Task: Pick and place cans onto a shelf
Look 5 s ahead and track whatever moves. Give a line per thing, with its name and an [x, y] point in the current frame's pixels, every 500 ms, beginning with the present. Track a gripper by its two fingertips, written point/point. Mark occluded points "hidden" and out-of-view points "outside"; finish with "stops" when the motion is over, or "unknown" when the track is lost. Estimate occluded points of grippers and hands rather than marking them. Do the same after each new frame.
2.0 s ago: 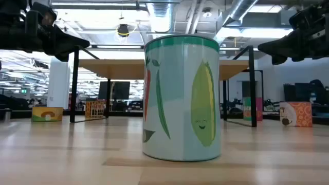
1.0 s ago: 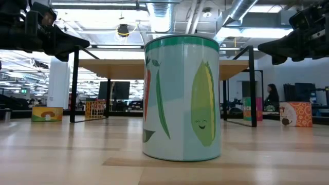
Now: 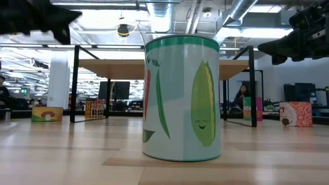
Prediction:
yellow and blue cherries can: hidden hidden hidden hidden hidden hidden hidden [51, 42] [117, 27] [167, 16] hidden
robot's left gripper: [82, 12]/[82, 12] [81, 5]/[81, 5] [45, 25]/[45, 25] outside outside outside outside [30, 19]/[30, 19] [139, 6]/[139, 6] [172, 14]/[172, 14] [196, 19]/[196, 19]

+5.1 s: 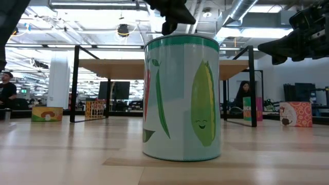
yellow and blue cherries can: hidden hidden [212, 53] [212, 53] [211, 53] [210, 53] hidden hidden hidden [151, 52] [137, 82]
robot's left gripper: [194, 21]/[194, 21] [197, 37]/[197, 37] [189, 39]/[189, 39] [182, 41]/[182, 41] [175, 27]/[175, 27] [170, 27]/[170, 27] [169, 31]/[169, 31] [168, 33]/[168, 33] [157, 52]/[157, 52] [155, 53]/[155, 53] [151, 40]/[151, 40]
robot's right gripper: [260, 49]/[259, 50] [260, 49]/[259, 50] [260, 48]/[259, 49] [261, 12]/[260, 13] [227, 47]/[228, 48] [214, 44]/[219, 44] [207, 52]/[211, 50] [208, 57]/[209, 57] [200, 45]/[200, 45] [188, 46]/[188, 47] [181, 36]/[181, 37]

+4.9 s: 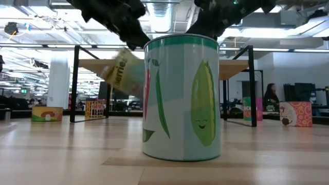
green and white vegetable can: [182, 98] [195, 97] [196, 96] [196, 96] [196, 96] [200, 96] [207, 95] [213, 94] stops
yellow and blue cherries can: [131, 76] [162, 107] [233, 110] hidden hidden hidden hidden [172, 5] [170, 17] [166, 39] [168, 40]
robot's left gripper: [154, 46]/[154, 46] [133, 22]/[133, 22] [123, 49]/[122, 48] [155, 77]/[152, 78] [164, 92]/[159, 95] [161, 93]/[159, 94] [164, 59]/[164, 59] [154, 9]/[154, 9] [162, 2]/[162, 2] [166, 29]/[166, 29] [170, 31]/[170, 29]
robot's right gripper: [179, 42]/[179, 43] [193, 39]/[193, 39] [246, 56]/[244, 57] [252, 97]/[252, 97] [240, 116]/[239, 116] [227, 109]/[226, 109] [227, 105]/[227, 105] [234, 65]/[233, 65] [234, 54]/[233, 55] [235, 53]/[234, 54] [229, 50]/[227, 53]

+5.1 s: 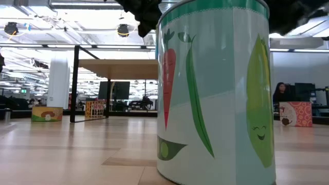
robot's left gripper: [168, 29]/[169, 26] [142, 3]/[142, 1] [135, 26]/[135, 26] [144, 38]/[144, 38] [147, 36]/[147, 36] [150, 37]/[150, 37] [155, 36]/[155, 36] [146, 24]/[146, 24] stops
robot's right gripper: [221, 45]/[219, 49] [189, 15]/[195, 24] [185, 33]/[194, 38] [182, 40]/[188, 50] [174, 26]/[183, 40] [163, 30]/[174, 43] [163, 30]/[171, 40] [183, 25]/[193, 31] [198, 42]/[213, 46] [202, 48]/[217, 52] [198, 49]/[215, 53]

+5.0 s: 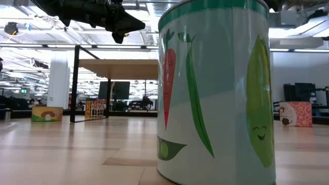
robot's left gripper: [145, 26]/[145, 26] [145, 26]/[145, 26] [145, 27]/[145, 27] [145, 27]/[145, 27] [139, 28]/[139, 28] [128, 28]/[128, 28] [121, 40]/[121, 40] stops
robot's right gripper: [198, 49]/[215, 53] [197, 48]/[214, 52] [198, 31]/[214, 35] [224, 19]/[232, 23] [255, 44]/[256, 44] [246, 67]/[247, 67] [246, 93]/[249, 93] [246, 102]/[250, 101] [242, 86]/[243, 86] [219, 26]/[219, 26] [173, 5]/[173, 5]

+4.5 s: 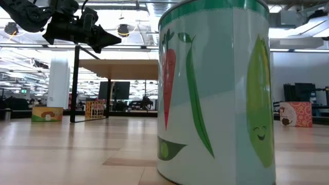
green and pink chicken can: hidden hidden [148, 46] [138, 51] [134, 53] [135, 53] [135, 54] [133, 54] [130, 54] [128, 54] [127, 54]
robot's right gripper: [219, 26]/[219, 26] [173, 5]/[173, 5] [147, 35]/[147, 35] [135, 44]/[135, 44] [134, 44]/[134, 44] [132, 41]/[133, 42] [131, 41]/[133, 41] [147, 46]/[147, 46] [139, 53]/[139, 53] [139, 36]/[139, 36] [137, 16]/[137, 17]

